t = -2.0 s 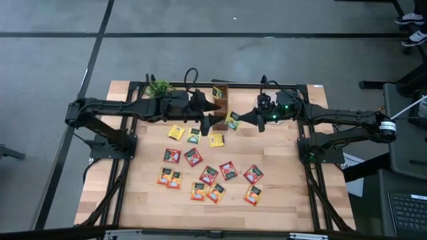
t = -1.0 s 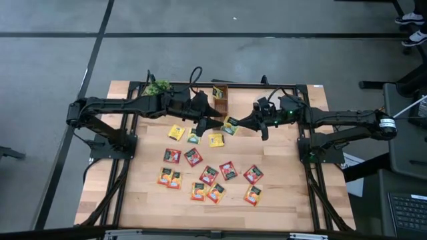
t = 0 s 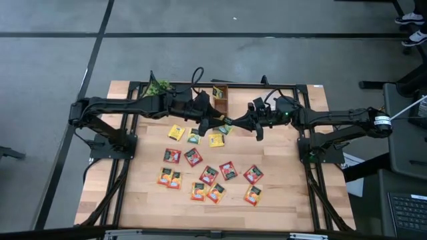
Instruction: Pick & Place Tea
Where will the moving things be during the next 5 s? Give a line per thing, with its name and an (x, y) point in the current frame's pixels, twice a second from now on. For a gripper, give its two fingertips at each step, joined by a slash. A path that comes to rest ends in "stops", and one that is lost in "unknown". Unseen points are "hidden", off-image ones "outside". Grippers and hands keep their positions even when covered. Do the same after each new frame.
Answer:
yellow and green tea packet: (225, 126) (225, 127) (225, 128) (225, 128) (225, 128) (225, 130) (225, 130) (223, 122) (218, 99) (220, 82) (221, 81)
robot's left gripper: (224, 116)/(225, 123) (224, 121)/(224, 125) (223, 117)/(223, 121) (222, 116)/(222, 120) (224, 117)/(224, 122) (224, 121)/(224, 122) (224, 121)/(224, 121) (221, 114)/(221, 114) (214, 89)/(214, 89) (219, 78)/(219, 78) (217, 77)/(217, 77)

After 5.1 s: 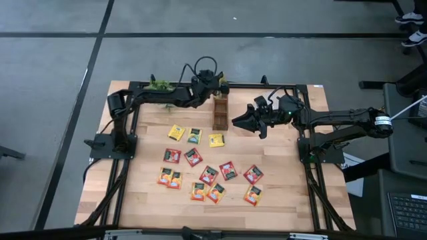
yellow and green tea packet: (221, 81) (220, 85) hidden hidden hidden hidden hidden hidden (220, 93) stops
robot's left gripper: (218, 77)/(218, 77) (215, 81)/(215, 81) (214, 81)/(214, 81) (213, 84)/(213, 84) (213, 84)/(213, 84) (213, 84)/(213, 84) (213, 85)/(215, 85) (213, 86)/(217, 86) (211, 82)/(216, 83) (214, 87)/(218, 88) (212, 89)/(216, 90)

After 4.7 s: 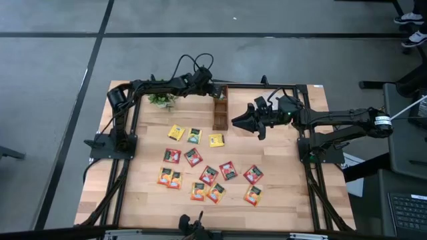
robot's left gripper: (212, 89)/(216, 90) (212, 88)/(216, 89) (215, 90)/(219, 92) (219, 93)/(222, 96) (217, 90)/(217, 95) (215, 82)/(216, 87) (214, 77)/(218, 80) (215, 84)/(219, 86) (216, 83)/(220, 84) (214, 85)/(218, 87) (217, 93)/(221, 94)

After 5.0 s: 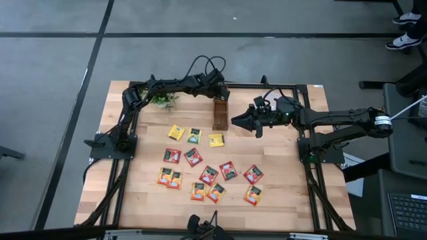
robot's left gripper: (217, 93)/(221, 94) (219, 93)/(219, 93) (220, 88)/(220, 88) (217, 82)/(217, 82) (212, 87)/(213, 87) (213, 86)/(213, 86) (212, 86)/(212, 86) (213, 90)/(213, 90) (213, 90)/(214, 89) (213, 91)/(218, 90) (215, 91)/(220, 91)

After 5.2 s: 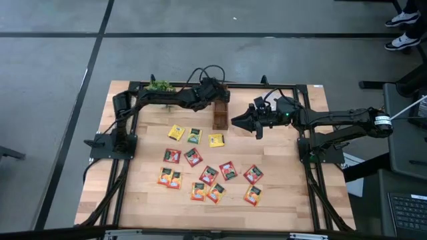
robot's left gripper: (214, 89)/(219, 89) (208, 92)/(214, 94) (212, 103)/(216, 107) (213, 103)/(217, 107) (217, 118)/(220, 122) (199, 125)/(201, 130) (186, 131)/(188, 141) (177, 130)/(180, 139) (185, 127)/(188, 136) (197, 131)/(200, 139) (206, 137)/(207, 145)
robot's right gripper: (232, 123)/(231, 120) (232, 123)/(231, 120) (232, 125)/(232, 122) (232, 125)/(232, 122) (232, 125)/(232, 122) (232, 126)/(232, 123) (232, 124)/(232, 121) (232, 126)/(233, 123) (234, 130)/(235, 128) (233, 135)/(234, 133) (233, 135)/(234, 133)

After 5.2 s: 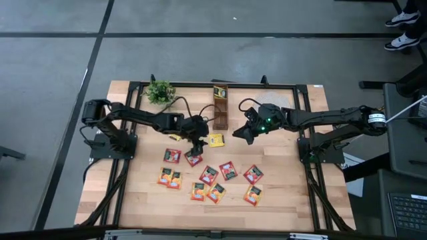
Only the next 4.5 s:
robot's left gripper: (207, 137)/(208, 144) (212, 138)/(212, 138) (211, 136)/(211, 136) (210, 135)/(210, 135) (210, 137)/(210, 137) (210, 138)/(210, 138) stops
robot's right gripper: (233, 135)/(234, 133) (233, 134)/(234, 132) (233, 134)/(234, 132) (233, 134)/(235, 132) (233, 134)/(235, 132) (234, 135)/(236, 134) (236, 140)/(238, 140) (232, 146)/(240, 146) (227, 148)/(235, 148) (225, 146)/(232, 146)

